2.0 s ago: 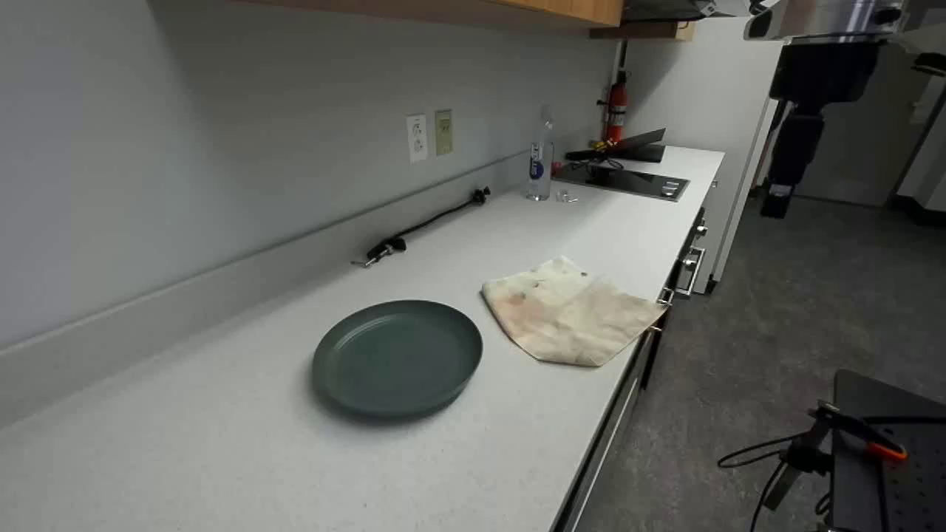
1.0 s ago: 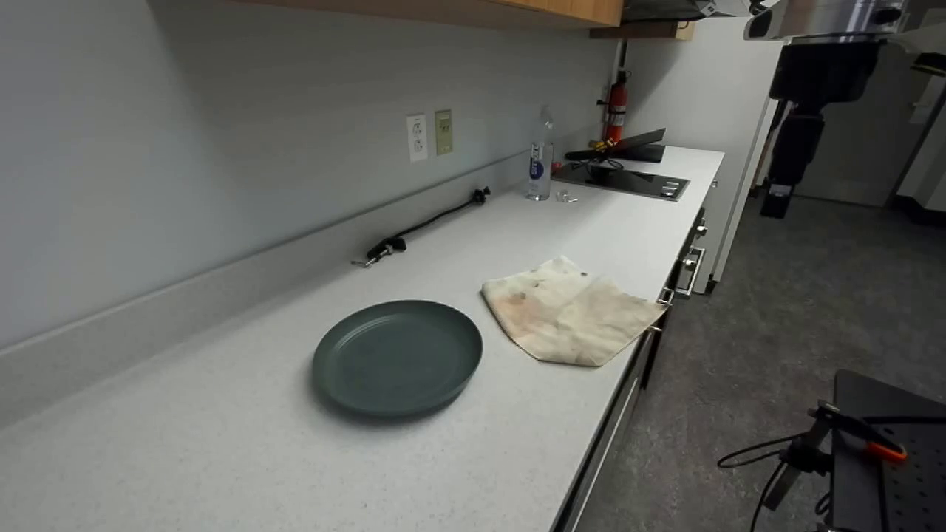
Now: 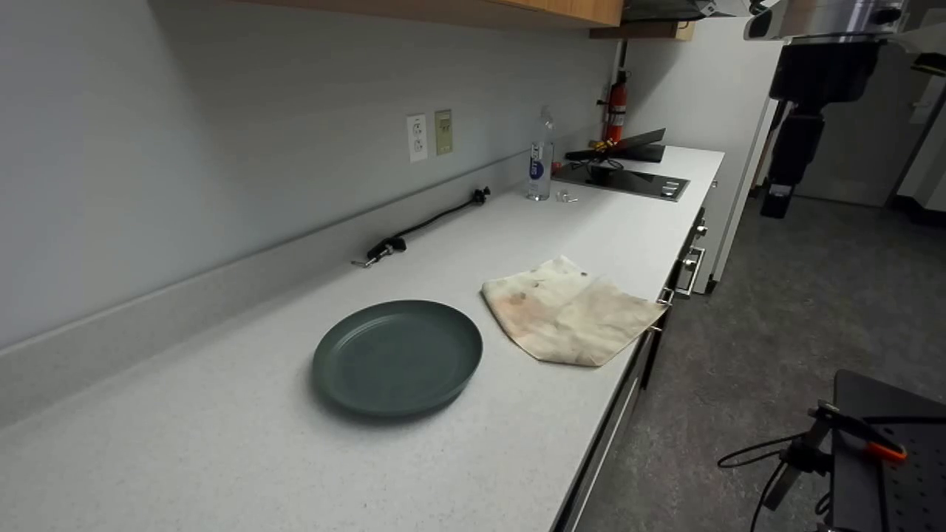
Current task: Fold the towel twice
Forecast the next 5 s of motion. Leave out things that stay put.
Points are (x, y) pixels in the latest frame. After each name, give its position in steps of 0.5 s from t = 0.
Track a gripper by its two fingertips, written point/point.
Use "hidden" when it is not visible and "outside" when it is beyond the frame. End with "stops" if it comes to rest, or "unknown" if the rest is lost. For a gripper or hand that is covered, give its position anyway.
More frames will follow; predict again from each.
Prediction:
gripper: (780, 194)/(772, 213) (780, 194)/(772, 213) (779, 195)/(772, 214) (760, 208)/(754, 229) (709, 236)/(701, 259) (662, 254)/(655, 280) (619, 273)/(611, 296) (596, 290)/(588, 315) (597, 290)/(588, 315) (600, 304)/(591, 329) (586, 325)/(573, 350)

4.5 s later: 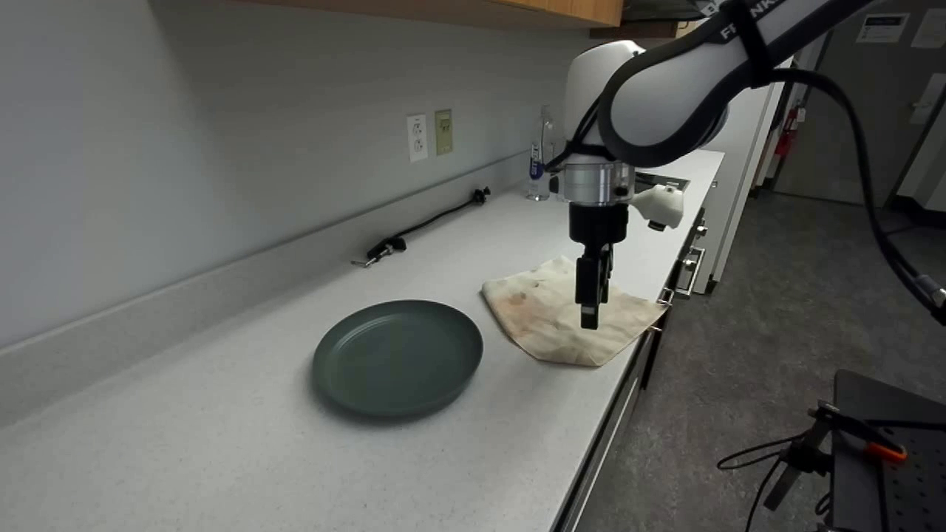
gripper: (600, 302)/(591, 327) (587, 324)/(575, 350) (579, 333)/(563, 359) (576, 339)/(557, 364) (571, 347)/(551, 372) (568, 344)/(545, 369) (569, 347)/(543, 371) (568, 354)/(543, 380) (565, 360)/(547, 379) (559, 365)/(556, 367) (568, 369)/(567, 370)

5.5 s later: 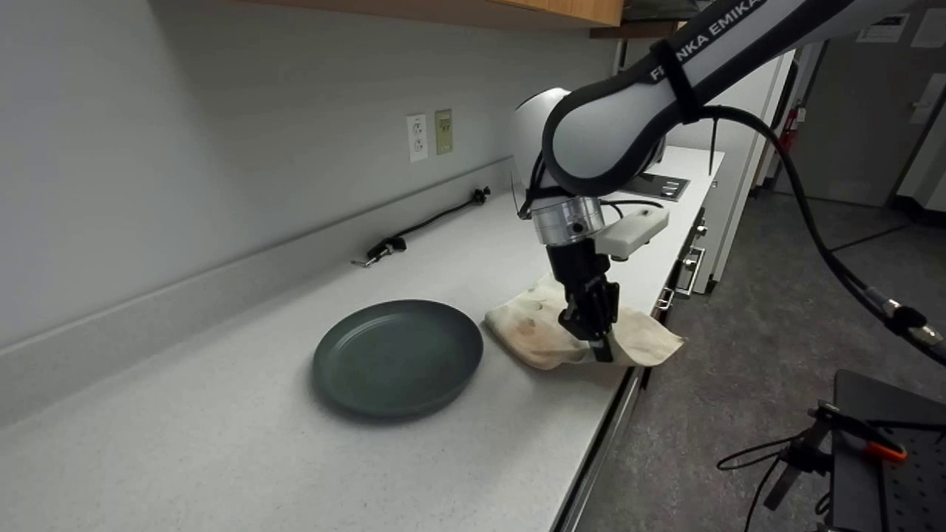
stained beige towel: (578, 327) (581, 318) (582, 306) stops
gripper: (608, 357)/(607, 358) (613, 305)/(612, 306) (588, 260)/(587, 261) (588, 267)/(587, 268) (575, 270)/(574, 272) (569, 250)/(548, 264) (570, 248)/(536, 271) (575, 259)/(541, 282) (590, 261)/(556, 286) stops

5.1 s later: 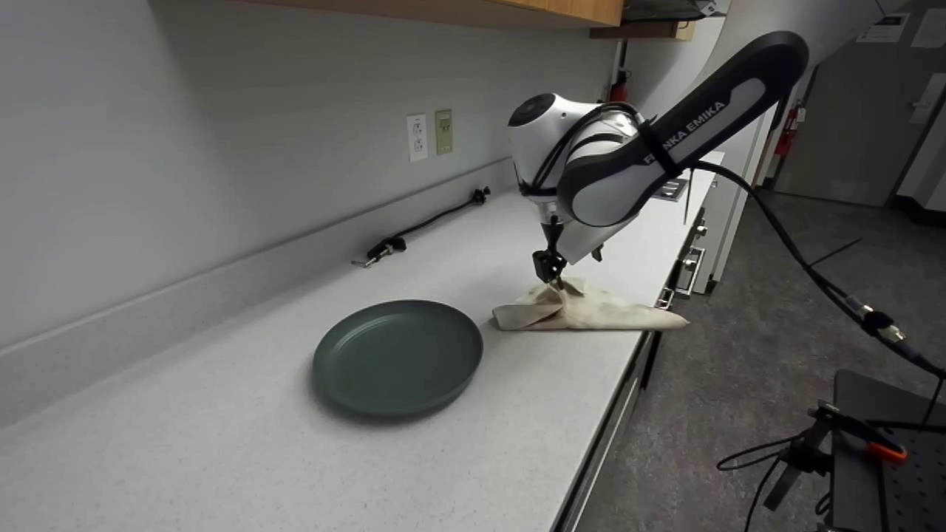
gripper: (595, 259)/(561, 285) (596, 257)/(562, 283) (597, 257)/(563, 283) (597, 256)/(564, 282) (598, 256)/(564, 283) (599, 253)/(566, 280) (603, 252)/(571, 281) (605, 266)/(573, 296) (606, 268)/(574, 299) (608, 257)/(577, 287) (617, 256)/(584, 286)

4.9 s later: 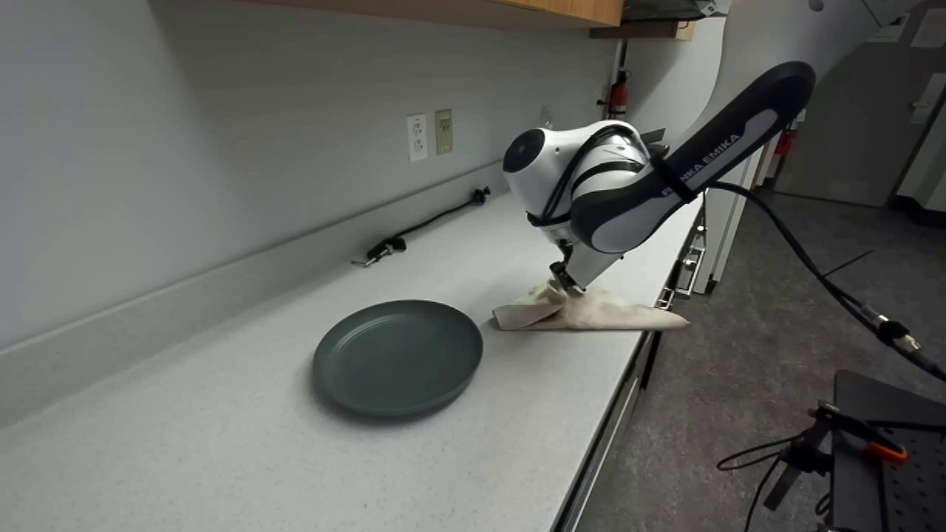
gripper: (617, 256)/(583, 285) (615, 261)/(581, 291) (607, 262)/(574, 293) (581, 274)/(549, 302) (573, 282)/(542, 309) (569, 284)/(536, 308) (570, 288)/(537, 312) (565, 266)/(531, 287) (578, 248)/(544, 269) (602, 266)/(571, 291) (631, 283)/(601, 310)

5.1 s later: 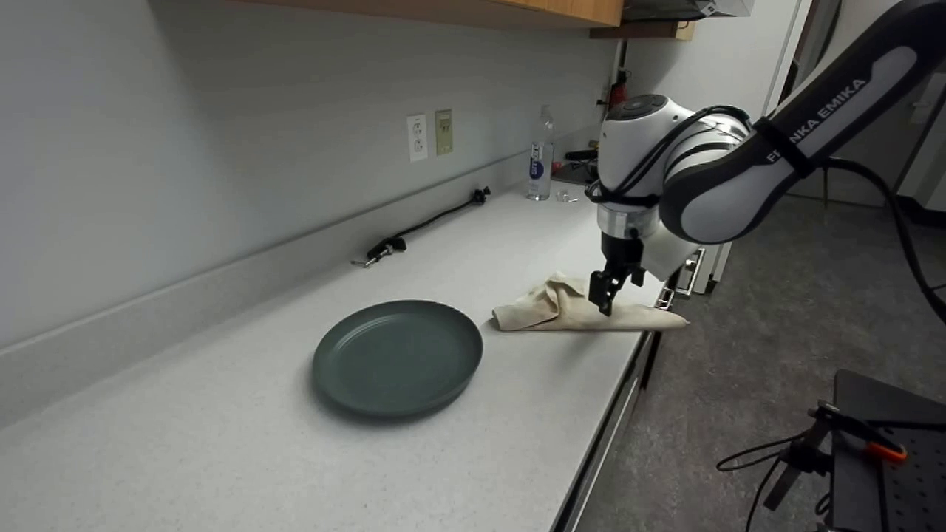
stained beige towel: (578, 309) (578, 309) (578, 309) (578, 309) (578, 309) (578, 309) (578, 309) (578, 309) (580, 309) (587, 306) (596, 301)
gripper: (635, 284)/(606, 311) (647, 293)/(621, 324) (649, 295)/(624, 325) (656, 289)/(633, 322) (673, 295)/(655, 331) (679, 301)/(667, 338) (674, 309)/(663, 343) (664, 326)/(660, 341) (665, 328)/(665, 329) (683, 308)/(683, 310) (680, 269)/(680, 270)

